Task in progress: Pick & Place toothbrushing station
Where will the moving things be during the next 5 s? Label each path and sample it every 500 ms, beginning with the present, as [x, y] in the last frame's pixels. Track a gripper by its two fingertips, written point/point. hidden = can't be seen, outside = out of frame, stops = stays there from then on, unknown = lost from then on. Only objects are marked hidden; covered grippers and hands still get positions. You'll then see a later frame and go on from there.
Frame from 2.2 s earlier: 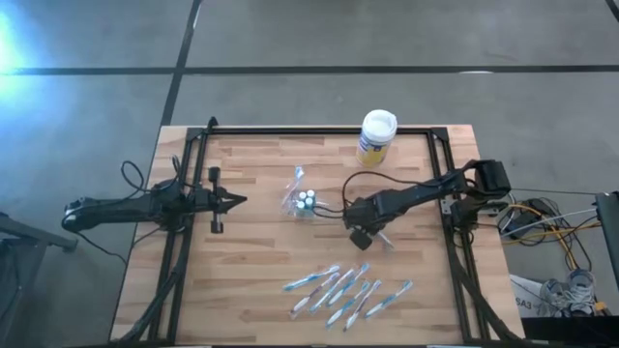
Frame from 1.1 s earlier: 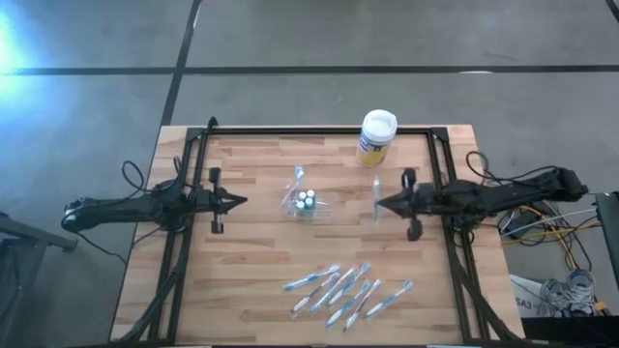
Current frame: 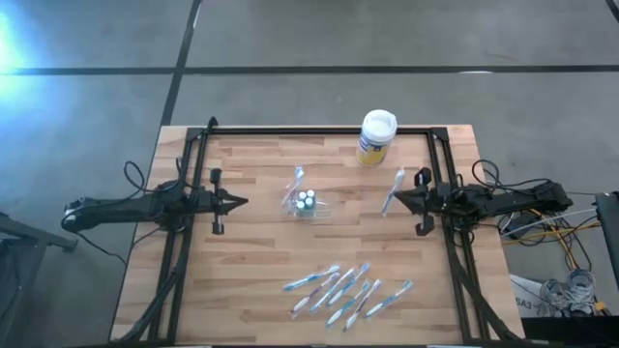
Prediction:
wrapped light blue toothbrush: [393, 192] [392, 182] [353, 178] [331, 183] [317, 188] stops
robot's right gripper: [395, 194]/[395, 194] [394, 184]/[394, 184] [356, 182]/[356, 182] [325, 182]/[325, 182] [319, 186]/[319, 186] [321, 189]/[321, 189] [322, 192]/[322, 192] [322, 193]/[322, 193] [321, 194]/[321, 194] [319, 196]/[322, 191] [330, 200]/[333, 194]

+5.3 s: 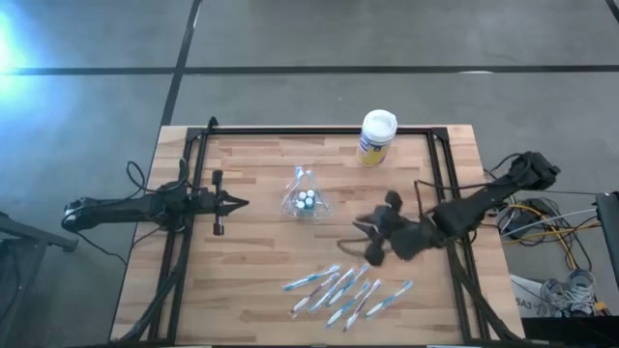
wrapped blue and white toothbrush: [389, 300] hidden hidden hidden hidden [384, 270] [384, 270] [384, 270] [384, 269] hidden hidden
robot's right gripper: [354, 223]/[355, 220] [384, 301]/[384, 301] [391, 312]/[391, 312] [393, 292]/[393, 292] [390, 249]/[390, 249] [381, 233]/[381, 233] [381, 251]/[384, 249] [376, 261]/[388, 253] [378, 261]/[388, 254] [383, 254]/[383, 253] [367, 232]/[367, 232]

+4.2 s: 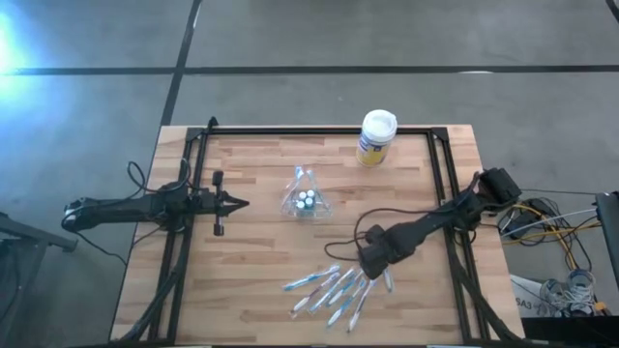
wrapped blue and white toothbrush: [385, 269] hidden [370, 209] [374, 212] [380, 210] [387, 206] [395, 202] [385, 194] [346, 190] [332, 191] [325, 194]
robot's right gripper: [380, 259]/[386, 253] [380, 249]/[381, 249] [366, 212]/[366, 212] [370, 211]/[370, 211] [392, 201]/[392, 201] [399, 201]/[399, 201] [398, 200]/[398, 200] [392, 193]/[392, 193] [348, 190]/[348, 190] [321, 186]/[321, 186] [316, 187]/[316, 187]

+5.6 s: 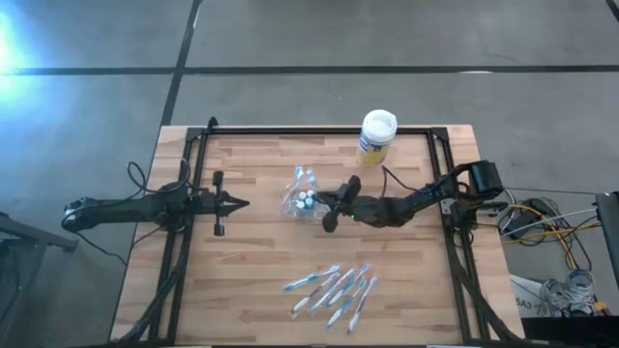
robot's left gripper: [249, 204]/[249, 205] [249, 204]/[249, 205] [249, 204]/[249, 205] [249, 204]/[249, 205] [248, 207]/[248, 207] [247, 196]/[247, 196] [248, 195]/[248, 195] [249, 197]/[249, 197] [251, 199]/[251, 200] [284, 223]/[283, 224] [304, 247]/[303, 253]
robot's right gripper: [318, 193]/[319, 193] [318, 197]/[318, 197] [324, 197]/[327, 191] [355, 202]/[355, 202] [385, 195]/[385, 195] [386, 199]/[386, 199] [386, 204]/[386, 204] [390, 204]/[390, 204] stops

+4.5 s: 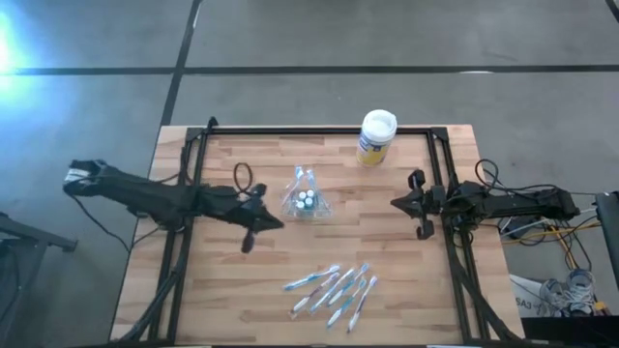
wrapped blue and white toothbrush: [311, 277] [311, 277] [311, 277] [311, 277] [311, 277] [311, 274] [308, 275] [290, 262] [264, 240] [251, 233] [243, 229]
robot's left gripper: [284, 223]/[283, 224] [304, 247]/[303, 253] [307, 267]/[308, 279] [312, 271]/[314, 282] [315, 272]/[316, 283] [313, 272]/[314, 281] [310, 275]/[310, 277] [291, 261]/[291, 262] [262, 238]/[262, 239] [249, 231]/[249, 232] [241, 225]/[241, 226]

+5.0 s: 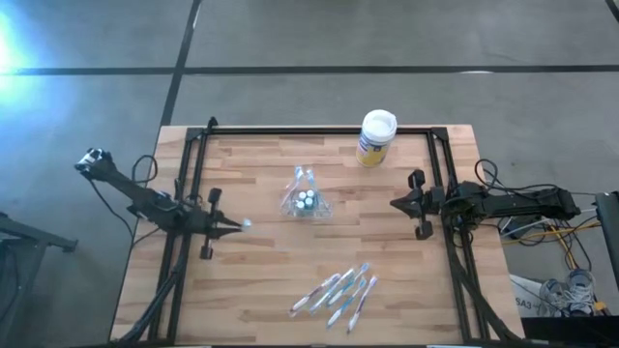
wrapped blue and white toothbrush: [243, 229] [226, 215] [228, 218] [224, 210] [223, 199] [221, 200] [229, 193] [247, 191] [275, 193] [290, 192] [295, 191]
robot's left gripper: [241, 225]/[241, 226] [227, 214]/[227, 215] [231, 217]/[230, 218] [228, 212]/[228, 213] [228, 202]/[228, 203] [228, 203]/[228, 204] [233, 195]/[233, 197] [252, 186]/[252, 187] [274, 190]/[274, 191] [291, 188]/[291, 189] [296, 187]/[296, 188]

